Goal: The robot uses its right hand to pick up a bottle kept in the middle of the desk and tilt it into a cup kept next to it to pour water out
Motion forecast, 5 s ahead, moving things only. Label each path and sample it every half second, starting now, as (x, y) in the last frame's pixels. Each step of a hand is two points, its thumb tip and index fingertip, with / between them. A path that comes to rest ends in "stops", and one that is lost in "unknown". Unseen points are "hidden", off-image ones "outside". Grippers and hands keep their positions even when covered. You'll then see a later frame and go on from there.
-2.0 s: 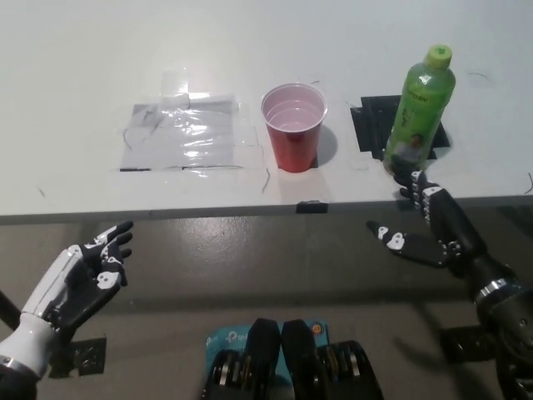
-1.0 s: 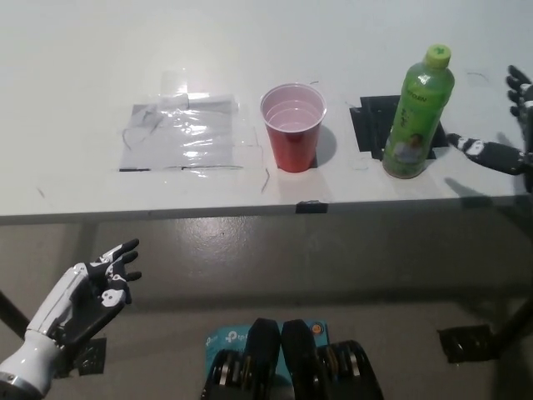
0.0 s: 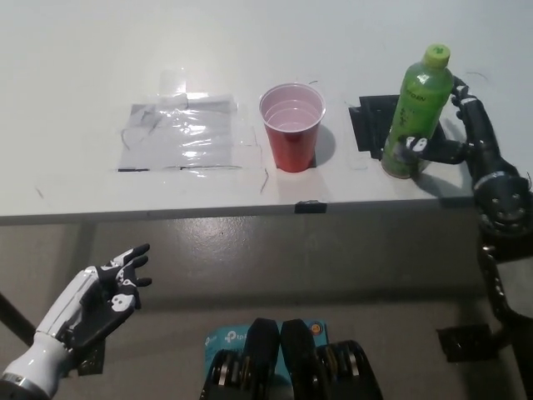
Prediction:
green tea bottle: (416, 115) (397, 111) (411, 110) (431, 93) (410, 83) (360, 92) (371, 64) (358, 18) (359, 24) (364, 24) (371, 47)
left robot hand: (130, 267)/(149, 246) (138, 271)/(157, 249) (140, 273)/(159, 252) (140, 274)/(160, 253) (139, 274)/(159, 253) (140, 274)/(160, 253) (141, 271)/(161, 250) (141, 271)/(161, 250) (143, 273)/(163, 252) (143, 276)/(164, 255) (144, 279)/(165, 258)
right robot hand: (399, 142)/(451, 76) (372, 128)/(408, 80) (386, 115)/(414, 96) (412, 107)/(432, 77) (403, 104)/(403, 62) (367, 116)/(346, 71) (371, 80)/(341, 50) (361, 29)/(334, 0) (360, 34)/(330, 6) (368, 38)/(341, 5) (365, 72)/(361, 25)

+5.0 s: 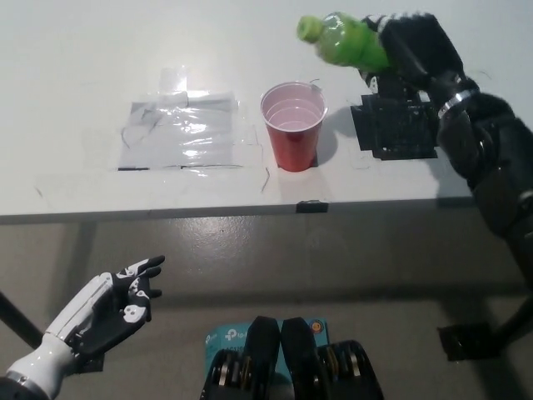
green tea bottle: (371, 47) (408, 67) (454, 65) (452, 67) (445, 47) (441, 61) (440, 88) (438, 96) (440, 98) (449, 100) (450, 105)
right robot hand: (365, 72)/(361, 25) (387, 75)/(407, 46) (430, 62)/(463, 54) (430, 57)/(465, 60) (420, 47)/(456, 34) (416, 63)/(452, 47) (415, 93)/(454, 74) (411, 113)/(457, 76) (411, 135)/(462, 83) (417, 145)/(474, 89) (421, 164)/(477, 97)

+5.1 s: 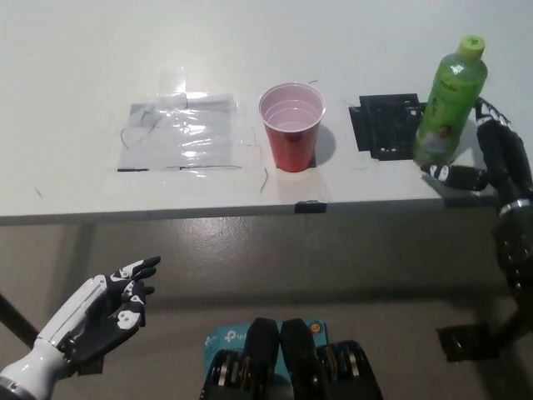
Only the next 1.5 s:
green tea bottle: (451, 106) (458, 126) (466, 133) (468, 134)
right robot hand: (422, 168)/(478, 98) (446, 227)/(493, 152) (434, 257)/(470, 193) (410, 268)/(439, 202)

